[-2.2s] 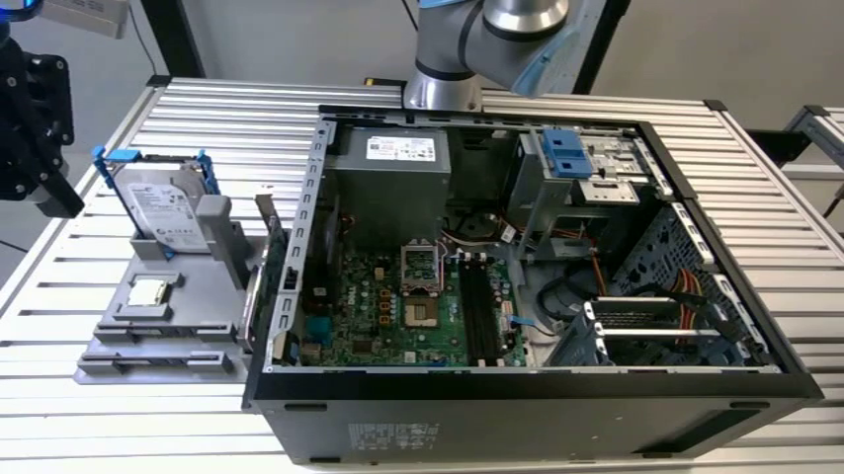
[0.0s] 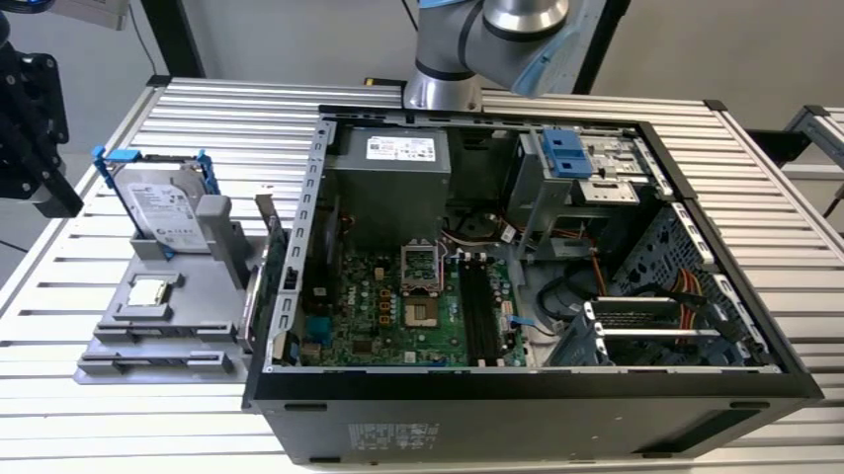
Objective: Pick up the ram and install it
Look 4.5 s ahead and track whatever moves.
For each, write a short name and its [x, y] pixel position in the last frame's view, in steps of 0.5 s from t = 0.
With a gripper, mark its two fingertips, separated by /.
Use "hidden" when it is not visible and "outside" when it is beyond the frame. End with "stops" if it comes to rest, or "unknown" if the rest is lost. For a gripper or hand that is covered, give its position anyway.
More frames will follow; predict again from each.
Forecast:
gripper: [66, 208]/[66, 208] [66, 206]/[65, 209] [79, 156]/[29, 243] [79, 156]/[29, 243] [80, 158]/[31, 244] [84, 163]/[36, 250] [87, 166]/[40, 253] [88, 167]/[41, 253] [89, 171]/[43, 257] [91, 173]/[45, 259]

